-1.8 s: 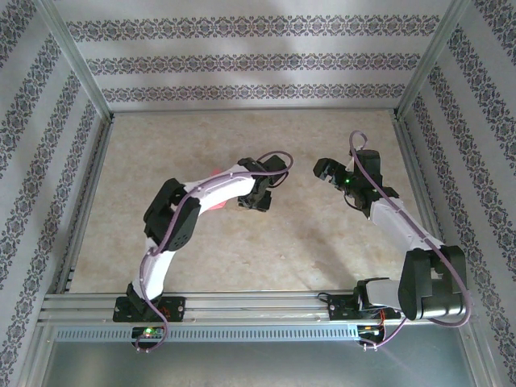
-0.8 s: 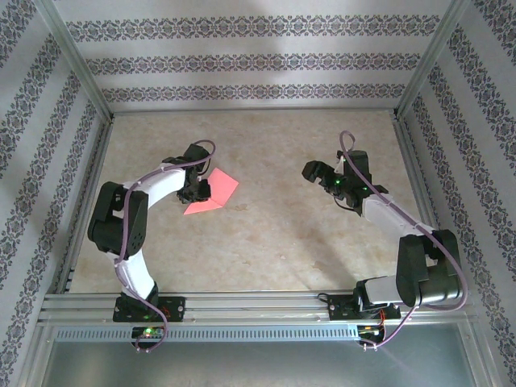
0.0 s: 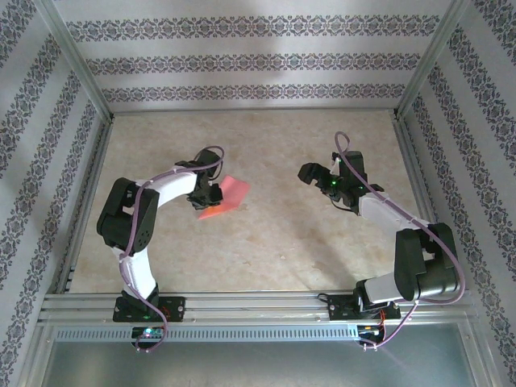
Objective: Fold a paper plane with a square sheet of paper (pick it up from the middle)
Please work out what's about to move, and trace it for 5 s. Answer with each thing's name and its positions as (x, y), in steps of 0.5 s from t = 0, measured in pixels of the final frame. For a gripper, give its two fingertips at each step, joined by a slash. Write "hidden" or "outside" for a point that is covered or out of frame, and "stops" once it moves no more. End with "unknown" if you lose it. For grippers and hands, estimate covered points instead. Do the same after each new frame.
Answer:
pink paper sheet: (226, 198) (243, 206) (245, 207) (246, 208) (246, 208) (247, 207) (250, 206) (251, 206) (251, 205) (253, 203) (254, 201)
robot's left gripper: (211, 206)/(215, 205) (233, 217)/(236, 215) (234, 216)/(236, 216) (235, 215)/(238, 214) (236, 215)/(239, 214) (235, 217)/(235, 217) stops
robot's right gripper: (301, 173)/(321, 185) (291, 178)/(309, 188) (254, 201)/(258, 204) (244, 199)/(247, 200) (245, 198)/(248, 200) (244, 197)/(249, 199) (272, 193)/(280, 201) (262, 209)/(268, 216) (260, 209)/(264, 215) (259, 208)/(261, 211) (256, 208)/(256, 208)

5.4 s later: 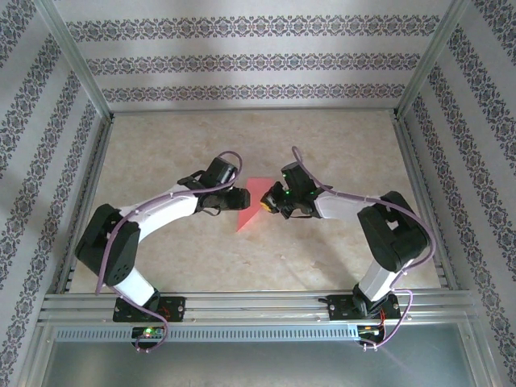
pink paper sheet: (256, 199) (266, 201) (268, 202) (270, 203) (274, 204) stops
robot's left gripper: (234, 202)/(247, 202) (248, 202)/(262, 211) (255, 209)/(264, 219) (256, 212)/(260, 216) (258, 216)/(259, 217) (262, 219)/(262, 219) (267, 220)/(267, 220) stops
robot's right gripper: (262, 203)/(262, 203) (271, 203)/(272, 203) (272, 203)/(272, 203) (273, 201)/(273, 202) (271, 192)/(280, 208) (277, 183)/(294, 198) (295, 193)/(312, 204) (290, 206)/(304, 211) (283, 207)/(294, 211) (280, 210)/(291, 213) (280, 203)/(288, 206)

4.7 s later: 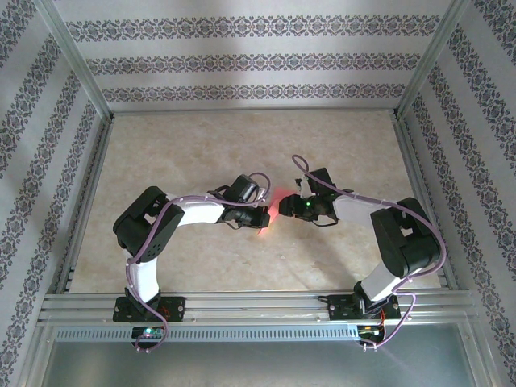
robot's right gripper: (280, 210)/(291, 213) (278, 203)/(282, 205) (272, 205)/(274, 207) (270, 205)/(272, 206) (270, 206)/(272, 207) (270, 201)/(272, 203) (271, 208)/(273, 209) stops

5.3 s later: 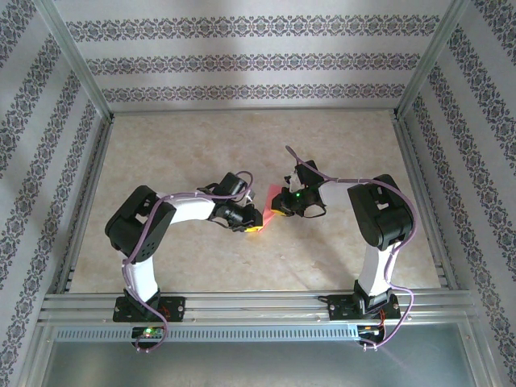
robot's left gripper: (258, 228)/(262, 226) (257, 225)/(261, 224) (259, 226)/(261, 226) (261, 228)/(262, 228) (257, 219)/(262, 218) (267, 220)/(268, 220) (268, 225)/(269, 225) (269, 227)/(269, 227) (268, 229)/(269, 229) (267, 238)/(268, 238) (268, 228)/(269, 228)

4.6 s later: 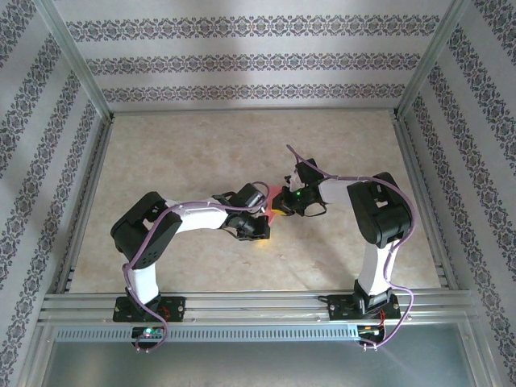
robot's left gripper: (267, 238)/(268, 238) (268, 221)/(269, 221) (268, 224)/(268, 224) (267, 225)/(267, 225) (266, 225)/(266, 225) (265, 225)/(265, 225) (268, 218)/(268, 218) (267, 219)/(267, 219) (267, 219)/(267, 219) (267, 219)/(267, 219) (264, 223)/(264, 223)
robot's right gripper: (272, 211)/(273, 211) (272, 211)/(273, 211) (271, 210)/(273, 211) (275, 198)/(277, 199) (272, 204)/(274, 205) (271, 204)/(272, 204) (270, 204)/(271, 204) (273, 201)/(274, 202) (292, 176)/(293, 177) (275, 197)/(277, 197) (270, 203)/(271, 203)

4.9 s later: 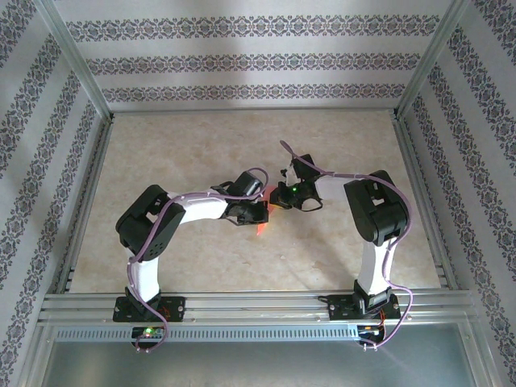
pink paper sheet: (272, 204) (271, 205) (269, 205) (268, 206) (269, 207) (267, 205) (253, 202) (230, 203) (231, 204) (237, 204) (241, 205)
robot's left gripper: (266, 220)/(266, 220) (259, 233)/(260, 233) (222, 204)/(237, 201) (196, 205)/(220, 197) (196, 205)/(220, 197) (195, 205)/(219, 196) (184, 200)/(206, 189) (182, 199)/(202, 186) (203, 204)/(214, 196) (226, 204)/(231, 200) (227, 200)/(227, 200)
robot's right gripper: (270, 203)/(271, 203) (270, 202)/(272, 202) (274, 187)/(286, 191) (263, 199)/(280, 203) (275, 204)/(283, 207) (280, 207)/(281, 207) (244, 182)/(244, 182) (230, 194)/(230, 194) (250, 205)/(251, 206) (250, 205)/(251, 205) (255, 205)/(256, 205)

